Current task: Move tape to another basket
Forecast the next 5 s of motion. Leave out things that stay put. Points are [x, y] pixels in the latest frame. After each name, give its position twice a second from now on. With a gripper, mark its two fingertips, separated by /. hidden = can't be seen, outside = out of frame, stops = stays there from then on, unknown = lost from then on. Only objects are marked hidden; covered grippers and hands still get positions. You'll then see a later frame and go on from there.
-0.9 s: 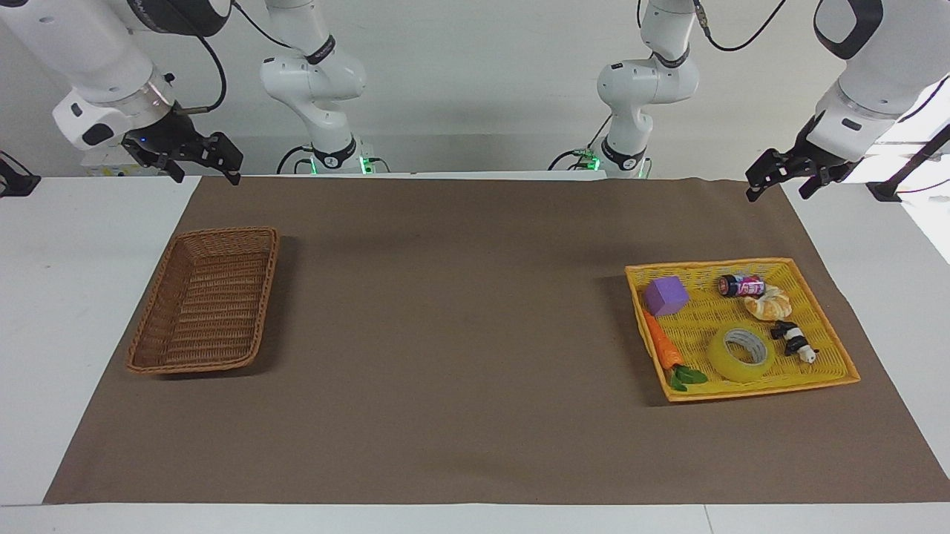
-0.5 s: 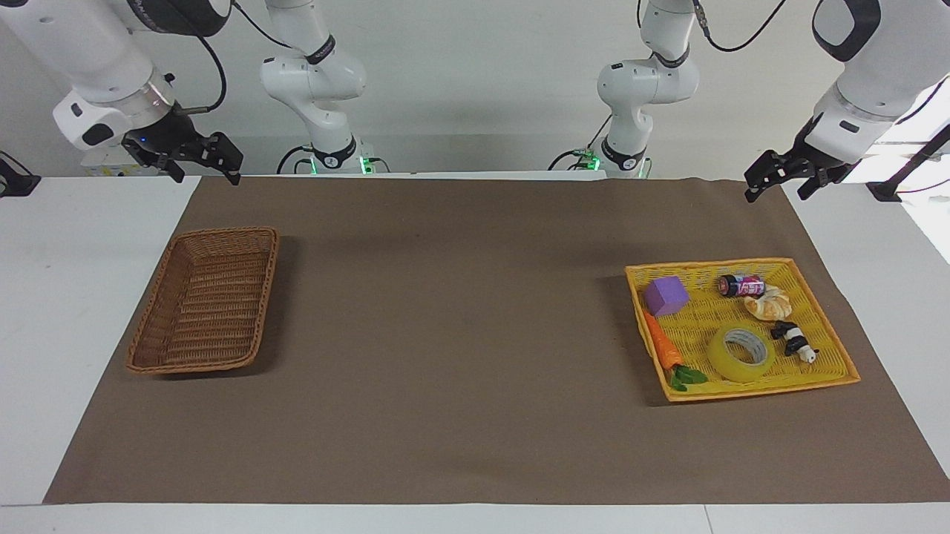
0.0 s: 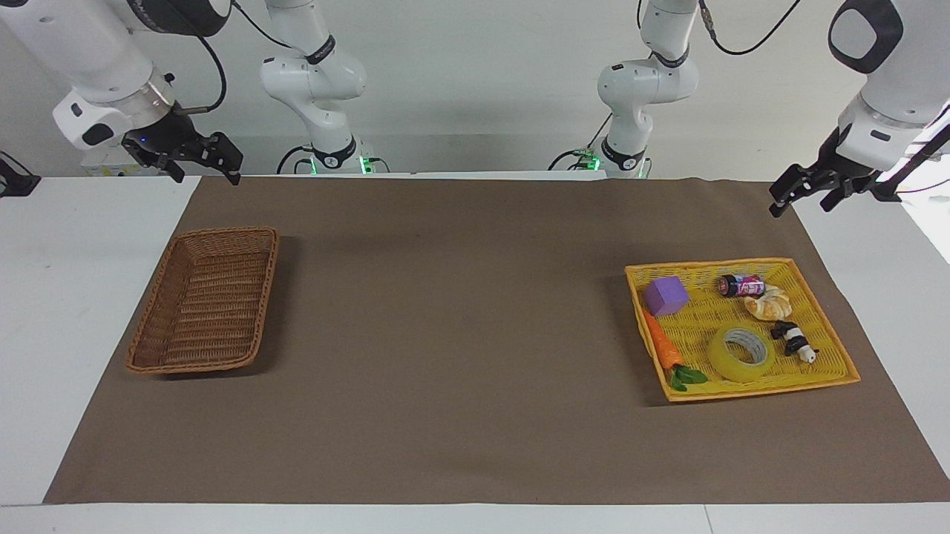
yellow tape roll: [741, 353] [741, 353] [741, 353] [741, 353] [739, 353] [746, 335] [629, 299] [503, 253] stops
robot's left gripper: [777, 213]/[824, 207] [779, 306]/[821, 298] [752, 343]/[791, 337] [746, 355]/[781, 349] [746, 356]/[757, 354] [758, 340]/[767, 338] [644, 306]/[653, 305] [510, 259]/[520, 259] [522, 265]/[532, 264] stops
robot's right gripper: [183, 178]/[235, 180] [183, 178]/[235, 180] [183, 178]/[235, 180] [183, 178]/[235, 180] [183, 178]/[235, 180] [183, 178]/[235, 180] [177, 177]/[229, 180] [206, 203]/[251, 193] [353, 265]/[373, 248] [440, 269]/[458, 256] [472, 260]/[491, 247]

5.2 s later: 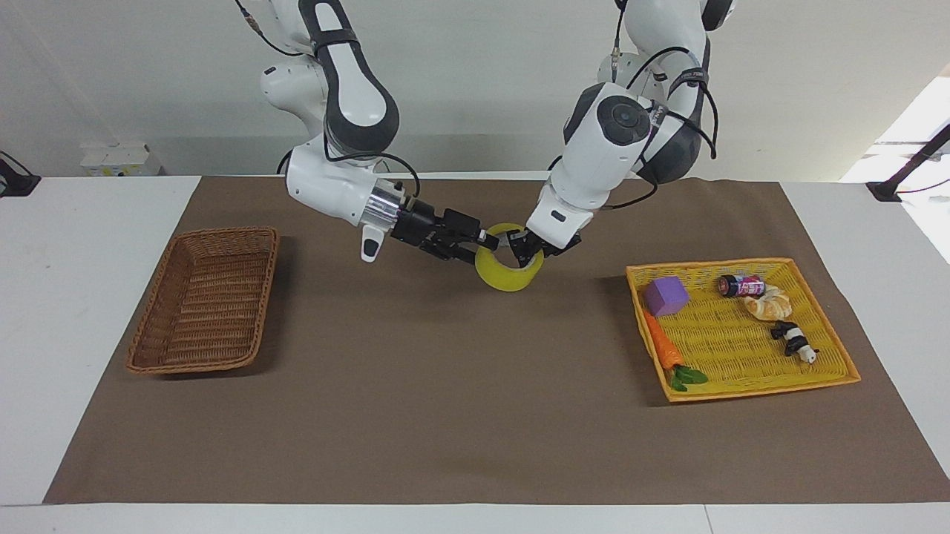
yellow tape roll: [509, 257] [509, 257] [509, 257] [465, 272] [345, 279] [210, 266] [224, 282] [221, 280] [222, 283] [215, 292] [215, 292]
robot's left gripper: [522, 265]/[532, 264] [522, 265]/[532, 264] [521, 265]/[532, 264] [557, 236]/[600, 231] [767, 236]/[802, 228] [822, 226]/[853, 212] [799, 227]/[842, 214] [770, 223]/[816, 214] [750, 219]/[797, 213] [733, 212]/[782, 209] [728, 209]/[776, 207]
robot's right gripper: [477, 259]/[497, 245] [483, 258]/[498, 249] [485, 258]/[497, 250] [475, 262]/[486, 255] [301, 271]/[311, 261] [195, 261]/[202, 250] [209, 277]/[216, 265] [206, 275]/[214, 265] [202, 279]/[213, 265] [161, 285]/[197, 263] [152, 214]/[204, 210]

